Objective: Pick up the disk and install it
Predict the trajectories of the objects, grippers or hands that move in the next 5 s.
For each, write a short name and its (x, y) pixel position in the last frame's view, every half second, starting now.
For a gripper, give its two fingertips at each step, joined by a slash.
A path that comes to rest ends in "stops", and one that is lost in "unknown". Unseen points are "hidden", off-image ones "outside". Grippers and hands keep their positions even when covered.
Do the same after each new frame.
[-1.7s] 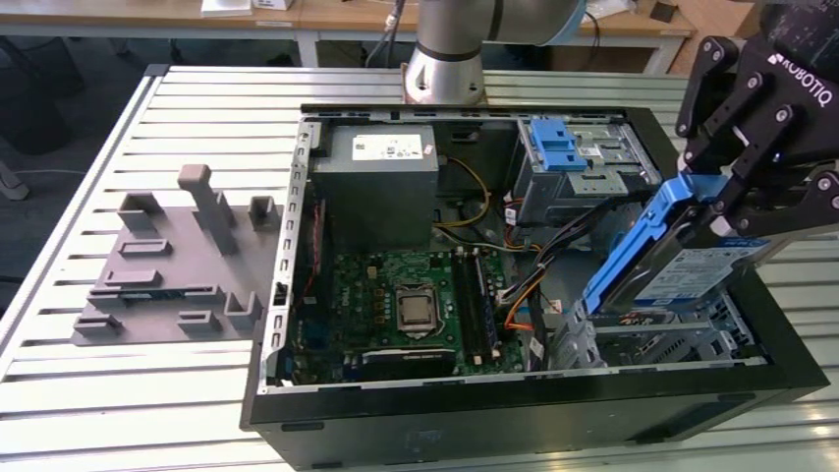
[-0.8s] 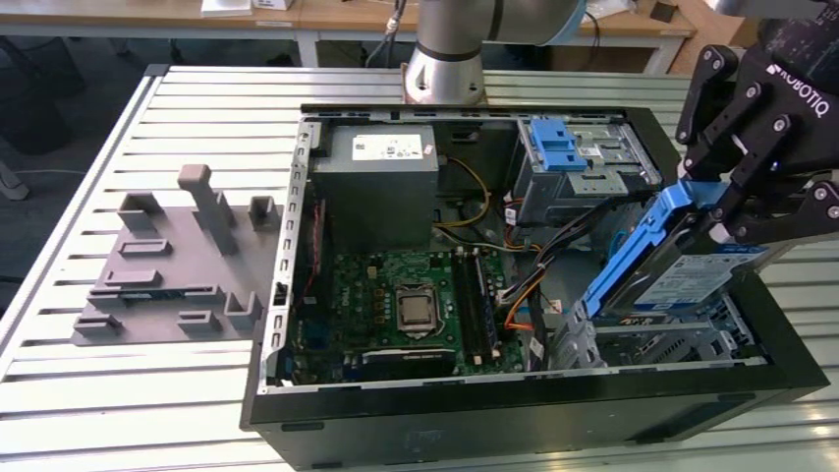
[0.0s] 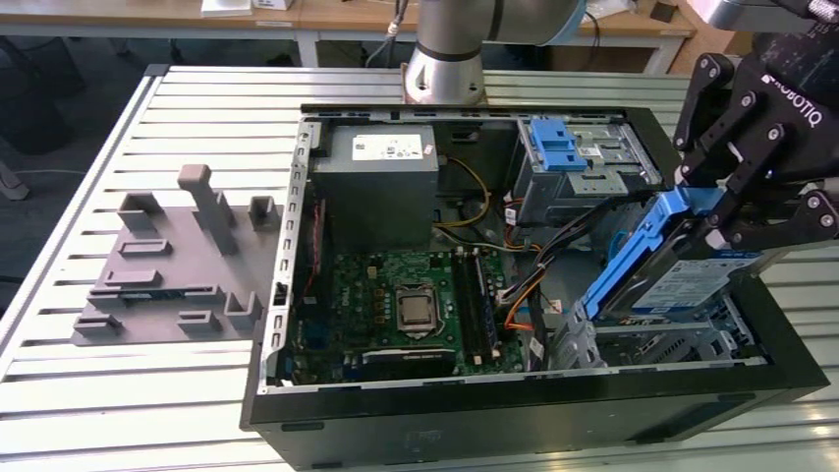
hard disk in blue caddy: (680, 260) (677, 264) (673, 269) (670, 273) (659, 289) (647, 305) (636, 320) (625, 336) stops
gripper: (669, 220)/(684, 252) (665, 225)/(680, 257) (661, 229)/(676, 261) (659, 233)/(673, 264) (657, 235)/(672, 266) (652, 230)/(674, 277) (648, 237)/(668, 282) (647, 253)/(657, 278) (648, 269)/(649, 272) (645, 274)/(645, 275) (642, 277)/(643, 278)

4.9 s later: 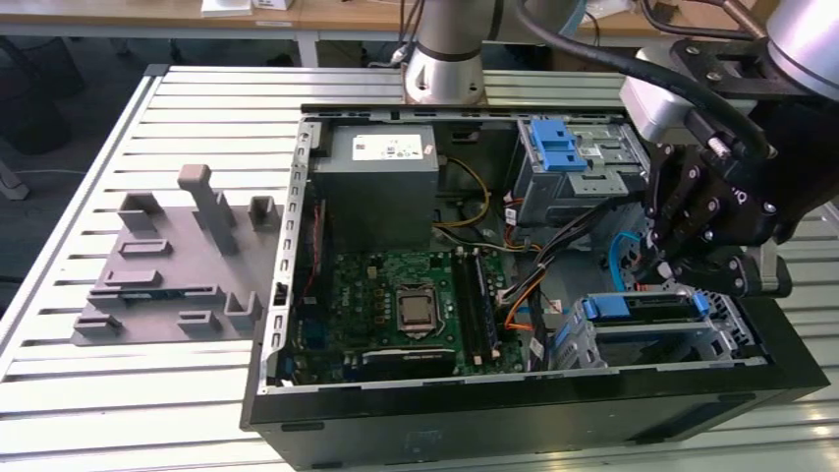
gripper: (643, 277)/(643, 278) (641, 279)/(641, 280) (642, 281)/(642, 281) (651, 279)/(652, 280) (662, 277)/(662, 278) (669, 273)/(669, 274) (673, 265)/(673, 266) (673, 255)/(673, 256) (674, 248)/(675, 248) stops

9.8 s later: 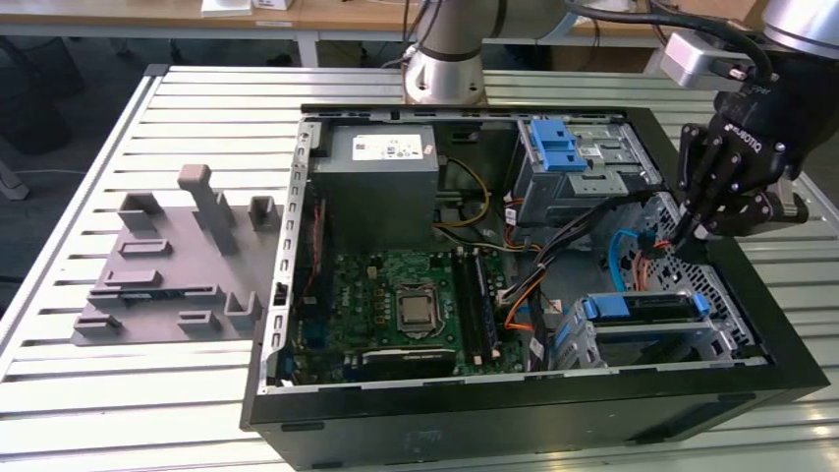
gripper: (678, 245)/(682, 250) (677, 246)/(680, 251) (675, 247)/(678, 252) (673, 249)/(676, 254) (672, 251)/(675, 256) (672, 250)/(675, 256) (671, 252)/(674, 258) (669, 259)/(672, 265) (669, 263)/(673, 269) (669, 265)/(673, 271) (665, 270)/(669, 275)

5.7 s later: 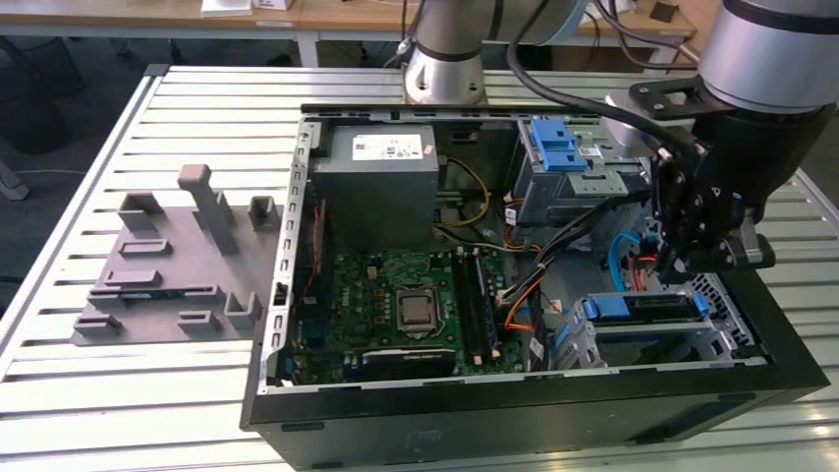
gripper: (664, 272)/(667, 277) (660, 271)/(664, 277) (662, 277)/(665, 283) (662, 280)/(666, 286) (661, 281)/(665, 287) (661, 283)/(665, 289) stops

